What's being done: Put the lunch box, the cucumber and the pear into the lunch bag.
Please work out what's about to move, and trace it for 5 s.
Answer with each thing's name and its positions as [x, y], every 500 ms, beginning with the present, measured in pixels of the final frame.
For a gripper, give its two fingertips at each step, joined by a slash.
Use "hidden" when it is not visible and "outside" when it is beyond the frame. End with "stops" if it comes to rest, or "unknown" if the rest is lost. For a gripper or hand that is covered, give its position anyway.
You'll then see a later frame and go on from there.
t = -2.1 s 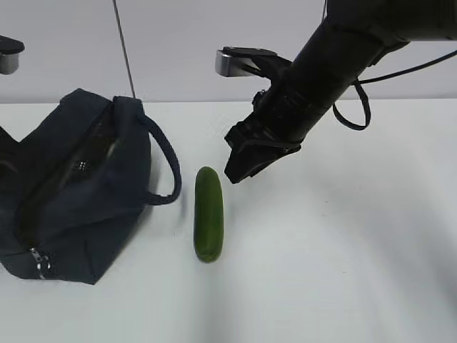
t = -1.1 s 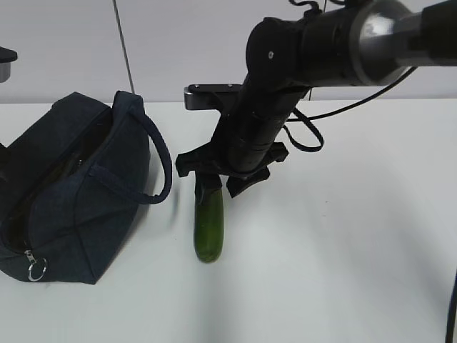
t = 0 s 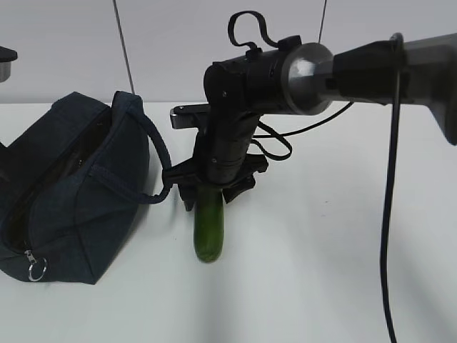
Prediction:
green cucumber: [208, 214] [211, 214] [216, 215] [224, 213] [226, 188] [183, 165] [139, 142] [100, 123] [98, 137] [89, 151] [79, 166]
dark blue lunch bag: [74, 191] [74, 191] [74, 191] [74, 191] [74, 191] [75, 188] [75, 184] [76, 182] stops
robot's left gripper: outside outside outside outside outside [7, 148]/[7, 148] [7, 148]/[7, 148] [8, 147]/[8, 147] [10, 145]/[10, 145] stops
robot's right gripper: [189, 205]/[223, 198] [192, 217]/[226, 210] [201, 220]/[226, 213] [215, 224]/[238, 216] [222, 187]/[246, 178] [210, 129]/[237, 123] [114, 90]/[146, 97] [84, 106]/[114, 119] [83, 122]/[111, 134] [81, 124]/[114, 138] [77, 113]/[113, 124]

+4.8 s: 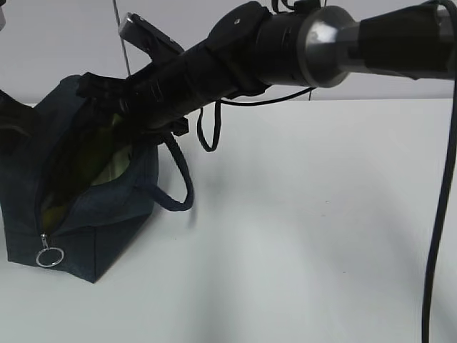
green cucumber: [83, 160] [72, 178] [68, 186] [67, 187] [68, 187] [109, 185] [177, 181] hidden hidden hidden hidden
dark blue lunch bag: [79, 182] [79, 182] [79, 182] [79, 182] [81, 179] [123, 175] [189, 172] [214, 178] [232, 186] [241, 190] [241, 190]
light green lunch box: [106, 174] [106, 174] [106, 174] [106, 174] [109, 172] [146, 169] [205, 165] [227, 172] [242, 182] [250, 187] [250, 187]
yellow pear: [53, 218] [53, 218] [53, 218] [53, 218] hidden hidden [189, 213] [205, 220] [224, 229] [234, 234] [234, 234]
robot's left gripper: [11, 144]/[11, 144] [10, 144]/[11, 144] [11, 143]/[11, 143] [11, 143]/[12, 143] [12, 141]/[12, 142] [48, 137]/[48, 137] [126, 136]/[126, 136] [168, 156]/[168, 156] [166, 160]/[172, 161] [132, 144]/[159, 148] [85, 154]/[113, 162]
robot's right gripper: [80, 124]/[115, 136] [90, 82]/[122, 88] [136, 121]/[160, 119] [130, 153]/[159, 152] [142, 160]/[144, 160] [176, 138]/[177, 138] [251, 121]/[251, 121] [274, 121]/[275, 121] [265, 135]/[279, 127] [262, 120]/[288, 107] [268, 59]/[299, 48]

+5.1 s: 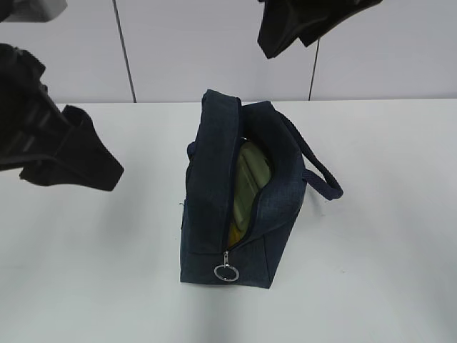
robot's left gripper: [84, 164]/[112, 173] [117, 203]/[143, 217] [138, 170]/[163, 184] [155, 172]/[178, 185] [161, 176]/[185, 186] [159, 180]/[183, 191] [158, 180]/[182, 191] [157, 175]/[180, 188] [159, 155]/[182, 169] [174, 181]/[194, 198] [189, 182]/[208, 199]
robot's right gripper: [266, 50]/[297, 40] [314, 105]/[346, 92] [346, 237]/[370, 211] [324, 302]/[346, 275] [314, 293]/[336, 274] [350, 313]/[363, 285] [405, 281]/[425, 261] [381, 249]/[403, 234] [365, 251]/[387, 238] [345, 255]/[365, 243] [291, 308]/[307, 287]

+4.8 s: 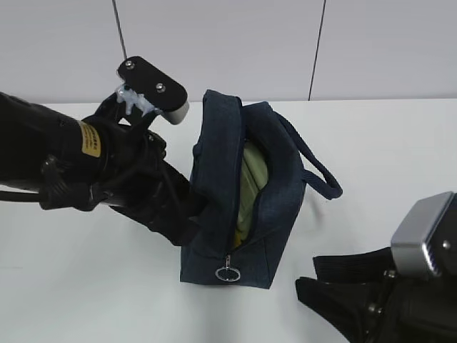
robot's left gripper: [186, 186]/[205, 204] [182, 195]/[201, 213] [179, 178]/[207, 200] [193, 182]/[212, 196] [203, 186]/[204, 187] [204, 185]/[204, 186] [204, 185]/[205, 185] [206, 182]/[206, 183] stops
robot's right gripper: [299, 288]/[316, 268] [275, 330]/[288, 306] [271, 329]/[285, 305] [269, 329]/[283, 304] outside/[273, 318] [242, 332]/[254, 308] [233, 290]/[244, 272] [242, 282]/[253, 265] [243, 290]/[254, 274] [237, 297]/[247, 281] [231, 283]/[241, 267]

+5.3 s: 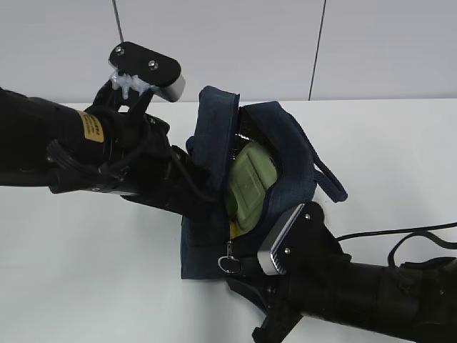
dark blue lunch bag: [246, 186] [246, 186] [246, 185] [246, 184] [246, 184] [246, 184] [246, 184] [245, 185] [243, 187] [240, 191] [239, 194]
robot's left gripper: [208, 180]/[209, 180] [208, 180]/[209, 180] [208, 180]/[209, 180] [209, 178]/[209, 179] [209, 178]/[209, 178] [209, 178]/[209, 178] [209, 178]/[209, 178] [209, 178]/[209, 179] [209, 179]/[209, 179] [208, 181]/[209, 181] [209, 203]/[209, 203]
robot's right gripper: [231, 282]/[242, 266] [235, 280]/[246, 264] [241, 275]/[252, 260] [230, 275]/[239, 258] [223, 274]/[232, 258] [224, 273]/[226, 268] [226, 271]/[226, 271] [219, 278]/[219, 278] [227, 270]/[227, 270] [229, 250]/[229, 250] [234, 227]/[234, 227]

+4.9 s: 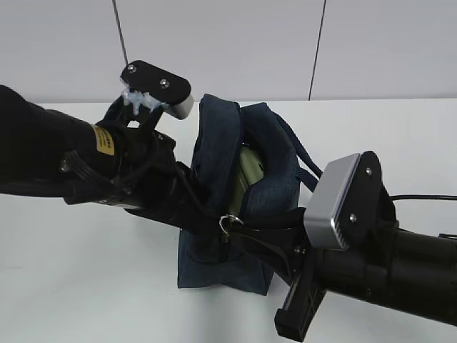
dark blue lunch bag: [239, 194] [241, 193] [241, 193] [240, 192] [238, 194] [235, 192] [231, 189] [230, 194] [229, 198] [228, 201] [226, 203]
robot's left gripper: [208, 196]/[208, 197] [211, 206]/[211, 206] [207, 194]/[208, 195] [208, 185]/[209, 185] [189, 178]/[209, 191] [183, 186]/[205, 202] [184, 183]/[205, 199] [194, 195]/[207, 205] [197, 209]/[197, 210] [192, 218]/[192, 218] [184, 230]/[184, 231]
robot's right gripper: [233, 231]/[233, 231] [245, 205]/[245, 205] [245, 213]/[245, 213] [240, 220]/[240, 220] [237, 215]/[237, 215] [236, 197]/[236, 197] [229, 167]/[229, 167] [233, 172]/[233, 172] [234, 172]/[234, 172] [240, 155]/[240, 155] [247, 139]/[247, 139]

